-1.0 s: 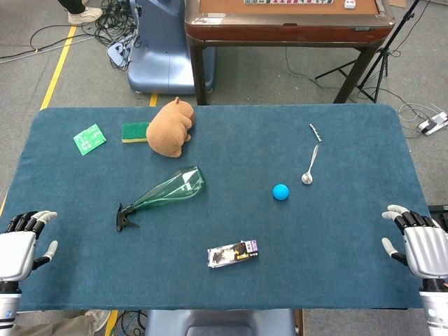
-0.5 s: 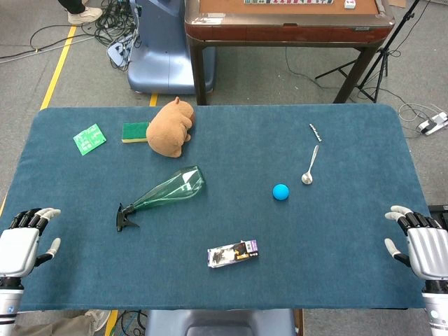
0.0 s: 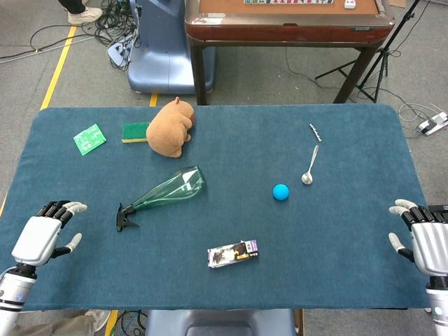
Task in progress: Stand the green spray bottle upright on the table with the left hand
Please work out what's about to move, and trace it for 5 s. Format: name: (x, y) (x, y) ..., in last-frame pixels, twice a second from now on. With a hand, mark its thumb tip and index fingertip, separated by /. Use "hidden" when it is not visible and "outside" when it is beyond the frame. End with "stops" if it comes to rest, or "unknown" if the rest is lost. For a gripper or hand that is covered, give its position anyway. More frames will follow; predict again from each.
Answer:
green spray bottle: (167, 192) (167, 192) (167, 192) (167, 192) (166, 192) (155, 197) (139, 203) stops
left robot hand: (80, 234)/(87, 207) (119, 219)/(134, 195) (152, 202)/(170, 186) (182, 196)/(201, 184) (198, 194)/(214, 182) (182, 185)/(193, 174) (152, 176)/(159, 163) (154, 179)/(163, 166) (150, 184)/(158, 171) (132, 181)/(137, 167) (138, 198)/(152, 180)

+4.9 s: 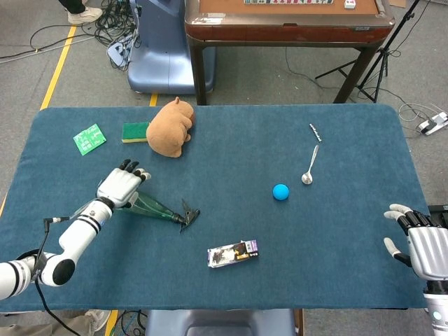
green spray bottle: (139, 202) (139, 202) (139, 202) (140, 197) (153, 187) (160, 176) (162, 176) (157, 179) stops
left robot hand: (137, 193)/(150, 176) (140, 216)/(158, 193) (142, 213)/(157, 193) (146, 209)/(157, 190) (157, 202)/(163, 176) (163, 190)/(158, 162) (166, 189)/(157, 160) (161, 195)/(155, 157) (152, 197)/(144, 156) (130, 199)/(123, 158) (93, 207)/(85, 164)
right robot hand: (386, 238)/(384, 214) (387, 240)/(386, 216) (390, 241)/(389, 217) (393, 241)/(391, 218) (392, 241)/(391, 217) (393, 241)/(392, 216) (392, 239)/(391, 216) (393, 241)/(391, 217) (394, 241)/(394, 216) (395, 241)/(395, 216) (390, 240)/(389, 215)

